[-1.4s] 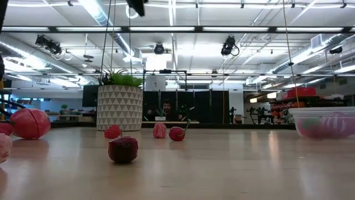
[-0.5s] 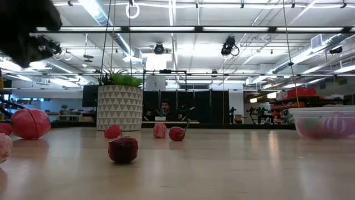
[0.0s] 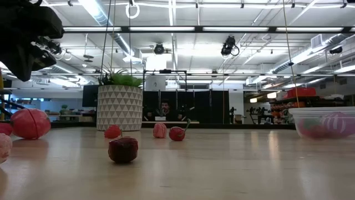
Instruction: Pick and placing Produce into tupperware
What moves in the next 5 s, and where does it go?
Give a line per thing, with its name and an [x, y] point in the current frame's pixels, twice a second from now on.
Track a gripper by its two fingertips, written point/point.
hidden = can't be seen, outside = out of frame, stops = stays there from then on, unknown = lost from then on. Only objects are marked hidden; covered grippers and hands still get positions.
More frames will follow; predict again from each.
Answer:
large red fruit: [30, 123] [30, 123] [30, 123] [30, 123] [30, 124] [30, 124] [30, 124] [32, 124] [33, 123] [32, 122] [89, 75]
robot's left gripper: [25, 80]/[23, 79] [38, 95]/[29, 92] [34, 107]/[5, 103] [50, 102]/[23, 100] [48, 120]/[20, 122] [48, 120]/[23, 121] [50, 122]/[15, 123] [42, 130]/[9, 133] [48, 128]/[17, 131] [50, 126]/[29, 127] [100, 88]/[85, 84]
robot's right gripper: outside outside outside/[349, 2] [334, 5]/[335, 8] [337, 5]/[338, 8] [337, 5]/[338, 8] [337, 5]/[338, 8] [337, 5]/[338, 8] [337, 5]/[338, 8] [337, 5]/[339, 8] outside

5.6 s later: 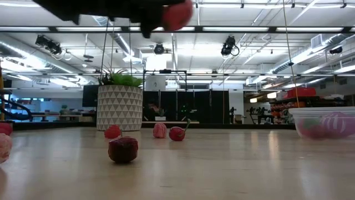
large red fruit: [175, 14] [267, 25] [308, 63] [316, 87] [312, 103] [319, 108] [325, 113] [332, 118] stops
robot's left gripper: [184, 14]/outside [272, 25]/[283, 14] [312, 55]/[326, 47] [318, 79]/[334, 72] [313, 98]/[330, 93] [315, 86]/[335, 79] [293, 51]/[305, 42] [200, 65]/[197, 57] [165, 45]/[160, 36] [126, 14]/[123, 6] [97, 65]/[93, 58]

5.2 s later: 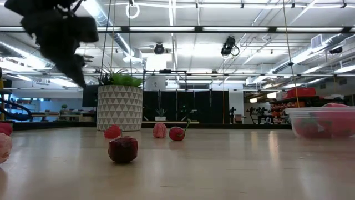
small red berry: [113, 132] [113, 132] [113, 132] [113, 132] [113, 132] [113, 132] [113, 132] [127, 124] [150, 126] [162, 131] [165, 131]
small pink striped fruit: [160, 131] [160, 131] [160, 131] [160, 131] [160, 131] [160, 131] [160, 131] [160, 131] [166, 130] [171, 129] [171, 129]
robot's left gripper: [85, 86]/[81, 81] [83, 102]/[82, 97] [92, 96]/[88, 93] [103, 98]/[98, 93] [115, 125]/[111, 124] [117, 126]/[113, 124] [115, 136]/[112, 136] [115, 135]/[114, 135] [145, 98]/[145, 97] [149, 101]/[146, 101] [165, 118]/[165, 118]
robot's right gripper: outside [212, 12]/[213, 13] [217, 15]/[218, 17] [218, 15]/[219, 16] [218, 15]/[219, 16] [218, 15]/[219, 16] [218, 15]/[219, 16] [219, 15]/[220, 17] outside outside outside

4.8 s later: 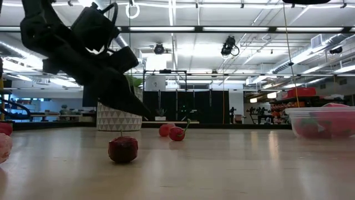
small red berry: [165, 131] [166, 131] [166, 131] [167, 129] [191, 99] [237, 47] [274, 72] [305, 100] [309, 111] [312, 120] [312, 120]
robot's left gripper: [150, 115]/[149, 115] [171, 132]/[171, 135] [164, 139]/[164, 143] [165, 139]/[166, 140] [197, 100]/[199, 98] [242, 44]/[247, 38] [299, 63]/[308, 58] [305, 100]/[317, 98] [299, 98]/[312, 96] [260, 92]/[265, 92] [215, 102]/[216, 102]

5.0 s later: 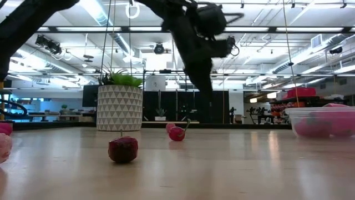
plant in patterned pot: [120, 102] [120, 102] [120, 102] [119, 102] [116, 102] [114, 102] [114, 102] stops
robot's left gripper: [212, 100]/[212, 99] [165, 40]/[165, 38] [153, 78]/[153, 77] [152, 83]/[151, 82] [166, 57]/[166, 54] [171, 87]/[173, 86] [170, 112]/[174, 113] [169, 123]/[175, 124] [174, 132]/[180, 134] [180, 131]/[184, 132] [241, 68]/[245, 65]

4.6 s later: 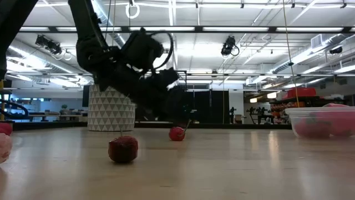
large red fruit: [334, 118] [334, 118] [334, 118] [337, 119] [342, 120] stops
small pink striped fruit: hidden hidden [284, 67] [309, 103] [305, 118] stops
robot's left gripper: [188, 126]/[191, 125] [251, 54]/[256, 51] [293, 72]/[300, 69] [320, 100]/[330, 100] [309, 82]/[324, 81] [197, 89]/[197, 89] [162, 22]/[162, 20] outside outside outside [113, 1]/outside

